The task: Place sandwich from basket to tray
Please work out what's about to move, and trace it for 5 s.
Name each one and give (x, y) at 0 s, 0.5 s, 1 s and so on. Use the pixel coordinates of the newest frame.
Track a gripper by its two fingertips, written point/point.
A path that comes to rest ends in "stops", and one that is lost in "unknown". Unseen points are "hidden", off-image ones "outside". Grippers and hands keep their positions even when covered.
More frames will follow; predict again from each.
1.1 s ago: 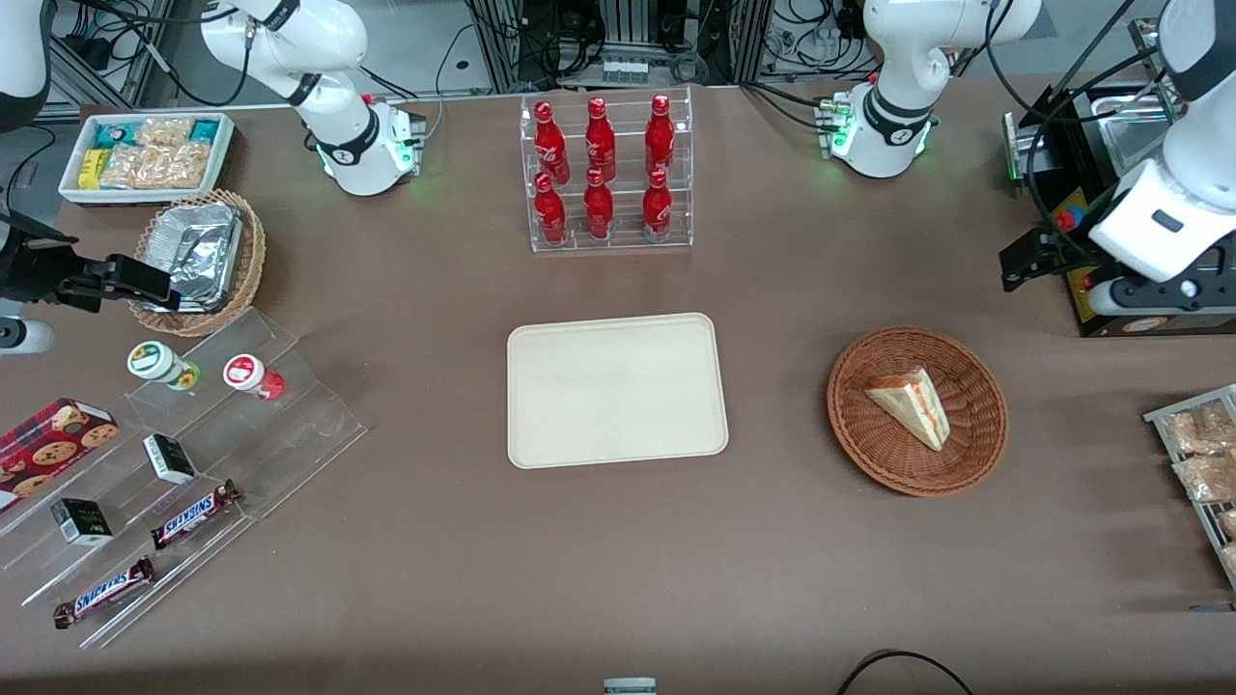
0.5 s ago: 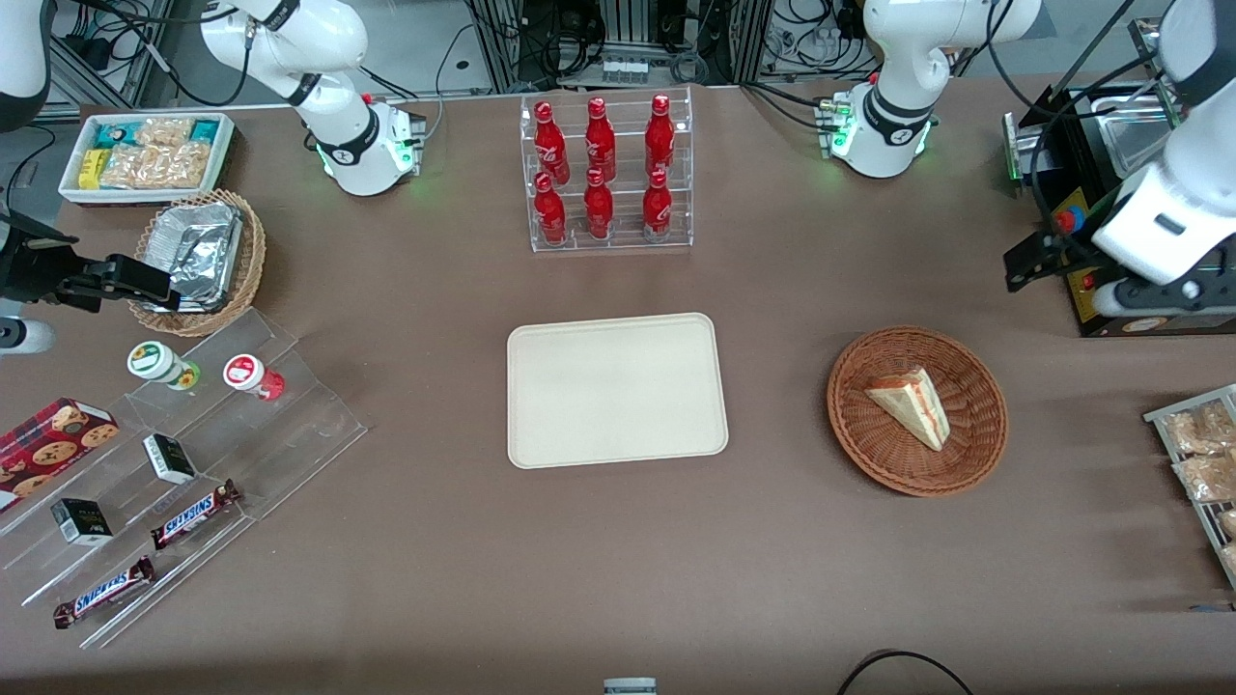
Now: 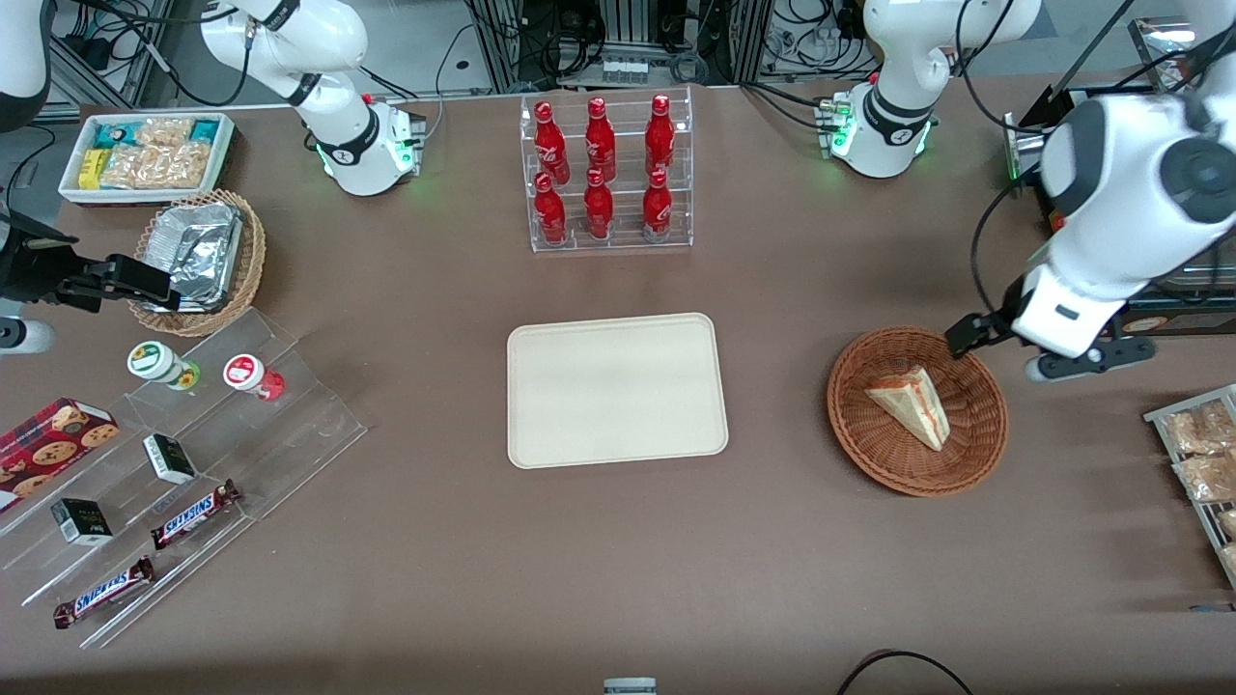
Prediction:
triangular sandwich: (912, 407) (912, 407) (912, 408) (911, 411) (910, 412) (908, 413) (887, 410) (781, 419) (700, 436) (662, 415) (624, 394)
gripper: (958, 351)/(1021, 338) (916, 379)/(964, 355) (900, 391)/(945, 366) (892, 396)/(934, 371) (902, 400)/(933, 380) (908, 399)/(921, 390) (887, 389)/(896, 385) (771, 384)/(781, 381) (687, 404)/(697, 402) (637, 388)/(646, 388) (622, 374)/(631, 373)

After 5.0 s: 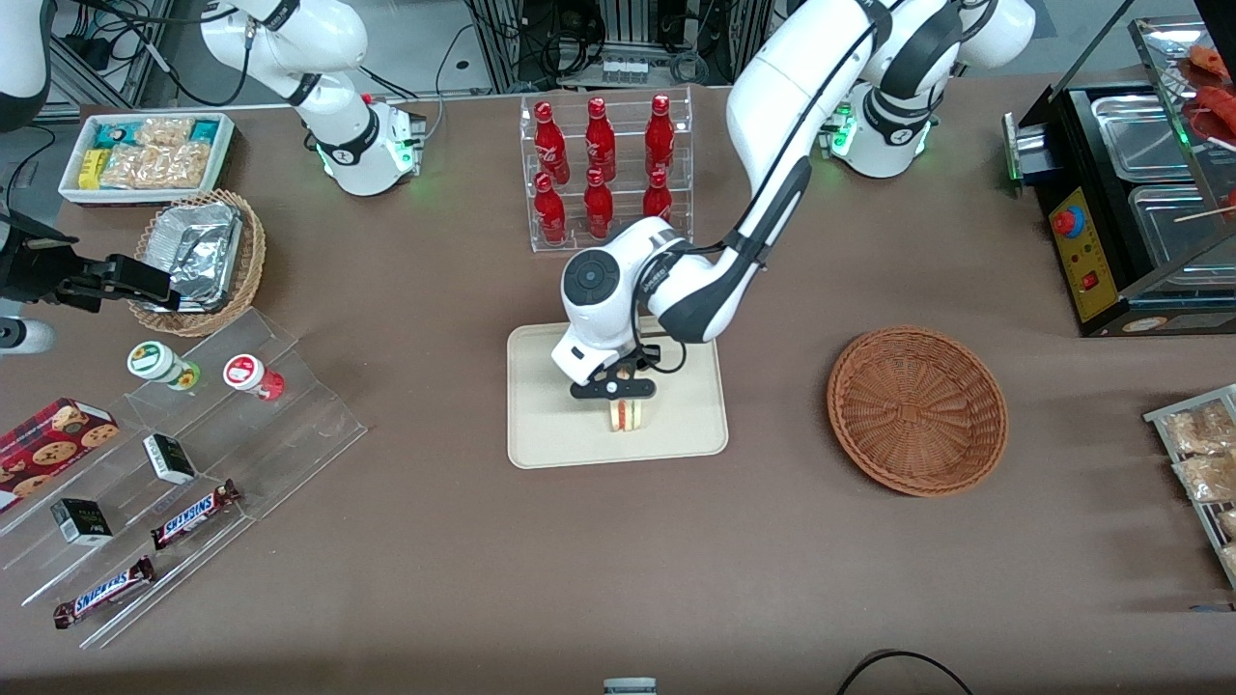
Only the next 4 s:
gripper: (622, 374)/(631, 373) (611, 370)/(636, 369) (581, 363)/(636, 361) (614, 344)/(677, 333) (744, 344)/(813, 323) (851, 334)/(924, 322) (958, 320)/(1033, 316) (976, 290)/(1049, 287) (987, 299)/(1064, 296)

